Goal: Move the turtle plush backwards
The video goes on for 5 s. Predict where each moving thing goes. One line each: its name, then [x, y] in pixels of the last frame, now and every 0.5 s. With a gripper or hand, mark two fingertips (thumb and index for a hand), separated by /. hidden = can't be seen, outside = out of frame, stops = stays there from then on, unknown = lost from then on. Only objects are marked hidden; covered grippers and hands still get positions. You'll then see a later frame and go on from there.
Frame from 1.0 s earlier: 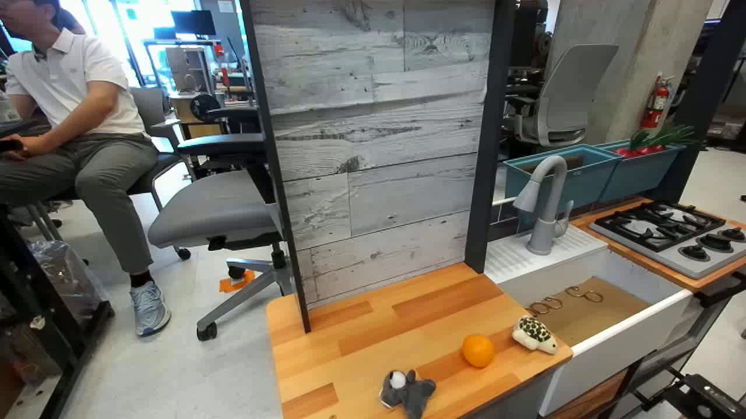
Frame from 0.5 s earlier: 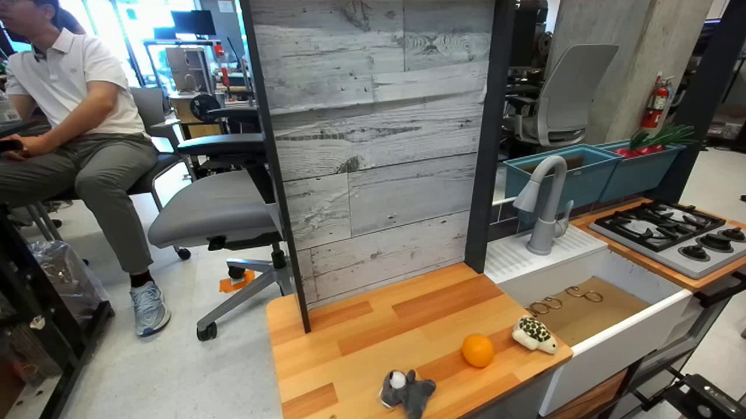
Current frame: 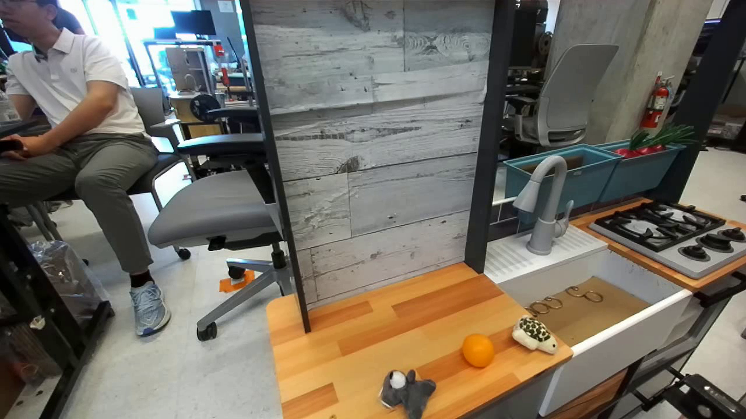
spotted turtle plush: [535, 335] [535, 335] [535, 335] [535, 335] [535, 335] [535, 335] [535, 335] [535, 335] [534, 333] [535, 330] [507, 288]
gripper: outside outside outside [694, 121]/[630, 133] [608, 211]/[555, 229] [585, 263]/[537, 286] [564, 289]/[520, 313] [563, 316]/[520, 341] [550, 323]/[509, 348] [527, 329]/[509, 338] [503, 287]/[500, 288]

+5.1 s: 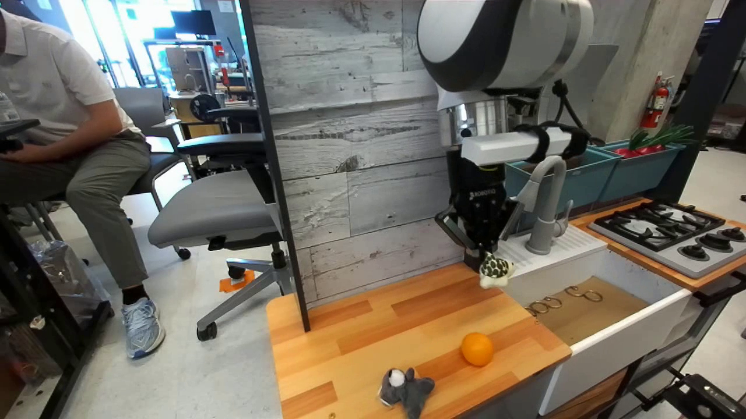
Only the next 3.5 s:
spotted turtle plush: [495, 271] [473, 274] [455, 283] [453, 286] [452, 289] stops
human hand on the right: [11, 144]/[1, 157] [21, 124]/[18, 139] [44, 95]/[48, 112] [42, 100]/[45, 115] [40, 105]/[43, 118] stops
gripper: [488, 272]/[484, 273] [467, 274]/[463, 275] [450, 278]/[446, 279] [452, 283]/[440, 285] [461, 277]/[425, 283] [470, 273]/[424, 279] [497, 274]/[448, 279] [553, 289]/[497, 295]

